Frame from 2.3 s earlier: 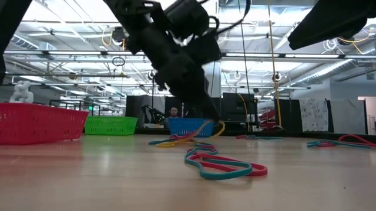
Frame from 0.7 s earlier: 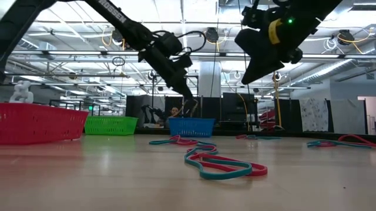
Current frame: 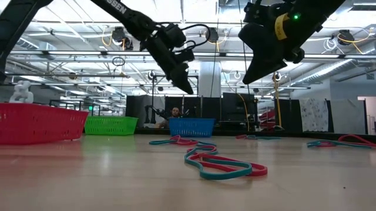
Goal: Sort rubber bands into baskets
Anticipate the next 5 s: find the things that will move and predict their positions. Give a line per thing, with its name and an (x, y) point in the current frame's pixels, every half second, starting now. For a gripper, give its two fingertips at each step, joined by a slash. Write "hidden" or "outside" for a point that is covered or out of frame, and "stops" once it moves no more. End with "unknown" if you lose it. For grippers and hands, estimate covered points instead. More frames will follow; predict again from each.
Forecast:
teal rubber band: (182, 142) (182, 142) (182, 142) (182, 142) (182, 142) (182, 142) (180, 139) (176, 126) (159, 85) (112, 62) (58, 87)
robot's left gripper: (191, 94)/(192, 94) (169, 73)/(168, 70) (140, 46)/(136, 39) (165, 92)/(164, 91) (168, 130)/(169, 129) (160, 137)/(161, 137) (160, 146)/(160, 146) (159, 112)/(159, 112) (171, 45)/(171, 45) (108, 42)/(108, 42) (60, 68)/(60, 68)
robot's right gripper: (245, 82)/(245, 82) (246, 81)/(246, 81) (246, 81)/(246, 81) (233, 72)/(233, 72) stops

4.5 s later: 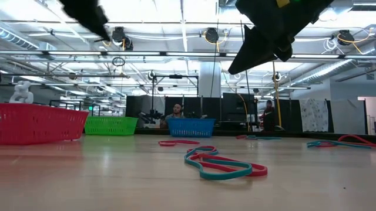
teal rubber band: (112, 62) (58, 87) (39, 89) hidden hidden hidden hidden hidden hidden hidden hidden
teal rubber band: (338, 144) (338, 144) (338, 144) (338, 144) (338, 144) (338, 144) (338, 144) (338, 144) (338, 144) (340, 143) (289, 108)
robot's left gripper: (108, 42)/(108, 42) (60, 68)/(60, 68) (28, 76)/(28, 76) (53, 75)/(52, 74) (53, 80)/(47, 78) (112, 56)/(103, 52) (153, 46)/(148, 44) (151, 58)/(145, 56) (154, 61)/(148, 60) stops
robot's right gripper: (230, 72)/(231, 72) (230, 72)/(230, 72) (230, 72)/(230, 72) (230, 72)/(230, 72) (230, 72)/(230, 72) (275, 100)/(275, 100) (319, 114)/(320, 114) (328, 135)/(332, 132) (335, 136)/(339, 133) (326, 147)/(330, 145) (307, 130)/(307, 129)

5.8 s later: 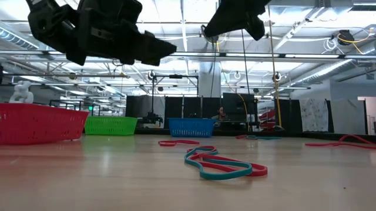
teal rubber band: (207, 52) (188, 58) (193, 61) (194, 57) (183, 63) (180, 59) (190, 55) (184, 57) (184, 58) (166, 58) (116, 63)
robot's left gripper: (174, 48)/(168, 46) (187, 32)/(179, 27) (198, 46)/(182, 34) (189, 53)/(175, 44) (197, 30)/(182, 18) (203, 40)/(189, 30) (208, 47)/(195, 38) (208, 27)/(190, 15) (200, 26)/(199, 25) (187, 30)/(187, 30) (119, 59)/(118, 59)
robot's right gripper: (206, 35)/(206, 35) (196, 34)/(196, 34) (191, 36)/(191, 36) (194, 28)/(194, 28) (193, 25)/(193, 25) (190, 18)/(190, 18) (189, 17)/(189, 17) (190, 18)/(190, 18) (190, 19)/(190, 19) (190, 18)/(193, 24) (194, 17)/(200, 30)

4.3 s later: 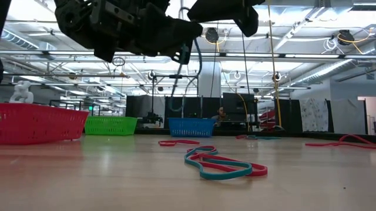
teal rubber band: (185, 60) (138, 55) (84, 75) (58, 89) hidden hidden hidden hidden hidden hidden hidden
robot's left gripper: (197, 29)/(197, 29) (151, 47)/(151, 47) (87, 65)/(87, 65) (68, 96)/(68, 96) (60, 106)/(58, 105) (72, 99)/(62, 95) (113, 71)/(106, 69) (195, 78)/(195, 76) (253, 101)/(257, 100) (269, 115)/(273, 116) (271, 114)/(275, 114)
robot's right gripper: (190, 18)/(191, 20) (193, 18)/(198, 30) (200, 27)/(205, 38) (210, 33)/(215, 44) (214, 37)/(218, 47) (214, 37)/(218, 47) (226, 52)/(229, 58) (286, 91)/(290, 90) (349, 89)/(353, 85) (358, 86)/(362, 83) (344, 84)/(348, 80)

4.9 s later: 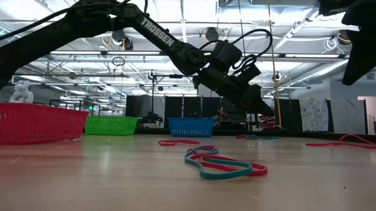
teal rubber band: (263, 138) (263, 138) (263, 138) (263, 138) (264, 136) (263, 111) (243, 62) (205, 47) (176, 69) (161, 81) (146, 89)
robot's left gripper: (271, 113)/(275, 114) (271, 118)/(276, 119) (269, 137)/(276, 138) (264, 138)/(271, 139) (269, 140)/(269, 140) (265, 99)/(265, 99) (242, 42)/(242, 42) (191, 30)/(191, 30) (177, 64)/(177, 64) (173, 69)/(173, 69) (155, 80)/(155, 80)
robot's right gripper: (346, 84)/(349, 80) (344, 84)/(347, 80) (343, 83)/(346, 80) (340, 84)/(344, 81) (335, 85)/(340, 82) (336, 85)/(339, 83) (340, 84)/(343, 82) (332, 83)/(336, 81) (298, 82)/(304, 80) (255, 73)/(261, 74) (236, 64)/(243, 65)

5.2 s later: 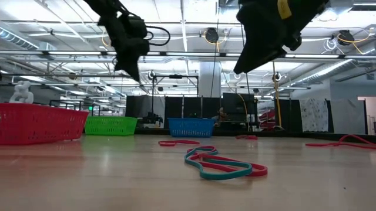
teal rubber band: (139, 91) (89, 86) (61, 92) (50, 97) hidden hidden hidden hidden hidden hidden hidden
teal rubber band: (218, 164) (218, 164) (218, 164) (218, 164) (218, 164) (218, 164) (218, 164) (218, 164) (212, 155) (198, 134) (174, 104)
robot's left gripper: (138, 80)/(138, 80) (90, 67)/(90, 67) (48, 85)/(48, 85) (49, 83)/(49, 83) (48, 86)/(47, 82) (83, 45)/(76, 35) (126, 59)/(103, 55) (221, 155)/(201, 163) (213, 168)/(194, 174) (184, 180)/(182, 180) (115, 26)/(115, 26)
robot's right gripper: (236, 72)/(243, 71) (231, 90)/(236, 86) (214, 80)/(219, 77) (213, 78)/(218, 75) (213, 80)/(218, 77) (209, 70)/(214, 72) (223, 56)/(231, 64) (233, 54)/(240, 63) (243, 61)/(248, 68) stops

